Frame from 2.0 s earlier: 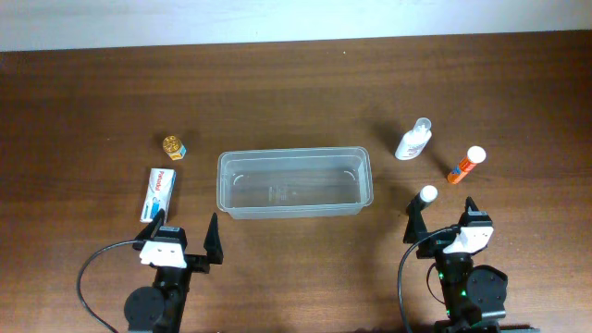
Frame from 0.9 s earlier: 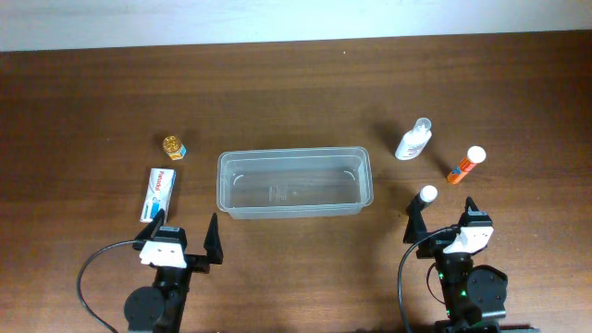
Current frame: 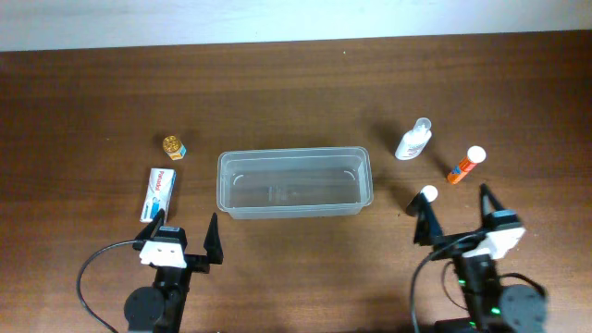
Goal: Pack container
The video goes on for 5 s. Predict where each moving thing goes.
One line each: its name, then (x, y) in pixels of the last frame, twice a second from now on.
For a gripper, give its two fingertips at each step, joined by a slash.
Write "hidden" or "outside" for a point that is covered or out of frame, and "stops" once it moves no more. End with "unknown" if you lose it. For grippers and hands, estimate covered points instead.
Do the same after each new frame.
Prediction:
white bottle with clear cap: (413, 140) (413, 140) (413, 140) (413, 140) (413, 140) (413, 140) (414, 140) (414, 144) (413, 147) (394, 131) (355, 138)
robot's right gripper: (425, 194)/(476, 186) (427, 130)/(483, 131) (390, 115)/(433, 120) (409, 104)/(451, 129) (404, 115)/(442, 140) (410, 129)/(432, 143) (411, 135)/(429, 146) (413, 135)/(423, 141) (412, 136)/(421, 139) (391, 110)/(401, 112) (350, 111)/(361, 110)

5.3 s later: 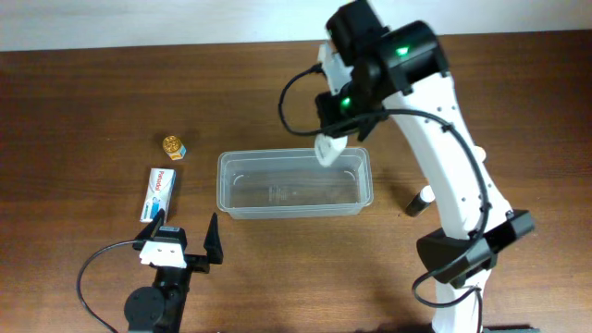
white bottle with clear cap: (332, 142) (339, 152) (346, 162) (352, 169) stops
robot's right gripper: (325, 134)/(335, 131) (335, 150)/(346, 147) (341, 157)/(351, 155) (342, 161)/(352, 159) (341, 159)/(351, 157) (340, 159)/(354, 156) (337, 153)/(357, 149) (364, 119)/(396, 117) (423, 165)/(456, 171) (410, 192)/(436, 195) (421, 194)/(447, 199)

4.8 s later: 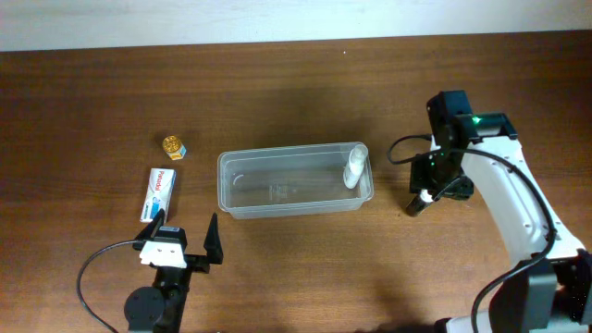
dark bottle with white cap: (422, 201) (422, 201) (422, 201) (423, 197) (425, 192) (426, 188) hidden hidden hidden (334, 168) (335, 169)
robot's right gripper: (416, 191)/(443, 194) (419, 189)/(444, 194) (420, 189)/(437, 193) (420, 194)/(433, 196) (422, 197)/(428, 198) (431, 169)/(438, 170) (392, 127)/(399, 126) (339, 149)/(346, 145) (330, 161)/(336, 157) (328, 164)/(332, 159) (333, 165)/(338, 161)

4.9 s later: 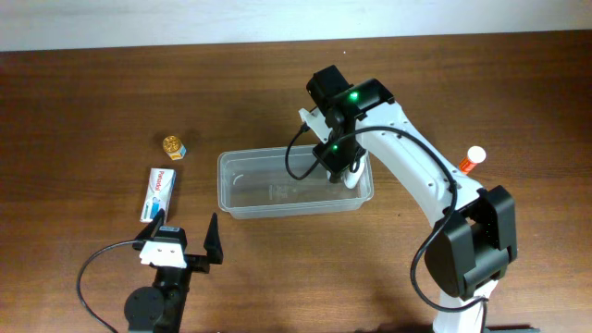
robot's right gripper: (335, 166)/(339, 162) (330, 163)/(335, 159) (329, 168)/(334, 164) (329, 170)/(335, 165) (331, 169)/(337, 164) (332, 170)/(340, 164) (332, 171)/(341, 163) (329, 158)/(340, 150) (338, 129)/(360, 115) (452, 85)/(486, 91) (488, 134)/(518, 147)

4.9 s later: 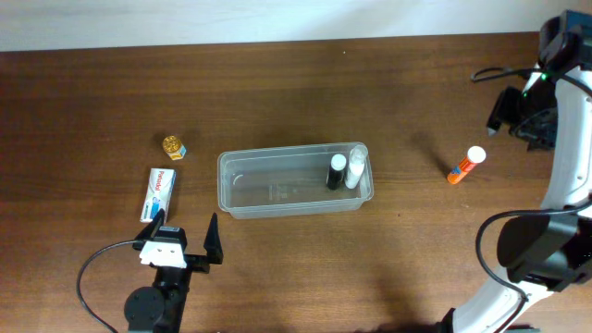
orange tube with white cap: (466, 165) (466, 165) (466, 165) (466, 165) (466, 166) (457, 158) (436, 132) (408, 134) (375, 155) (342, 177) (351, 178)
robot's right gripper: (490, 134)/(520, 146) (476, 136)/(505, 148) (458, 148)/(485, 158) (453, 159)/(475, 167) (459, 164)/(468, 167) (462, 168)/(468, 169) (459, 134)/(465, 135) (377, 119)/(384, 118) (334, 151)/(341, 148) (342, 176)/(349, 174) (350, 179)/(356, 177)

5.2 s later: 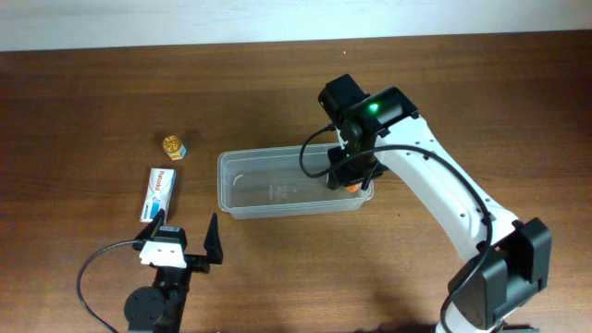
robot's left gripper: (165, 211)/(213, 215) (165, 211)/(213, 215) (165, 211)/(213, 215) (165, 211)/(213, 215) (165, 211)/(213, 215) (165, 211)/(213, 215) (165, 211)/(213, 215) (164, 214)/(212, 216) (114, 191)/(168, 177) (122, 161)/(172, 149) (134, 184)/(178, 175)
robot's right gripper: (352, 178)/(359, 176) (350, 185)/(357, 183) (347, 185)/(353, 184) (345, 191)/(351, 190) (341, 196)/(357, 192) (331, 165)/(374, 153) (429, 111)/(483, 120) (515, 113)/(566, 140) stops

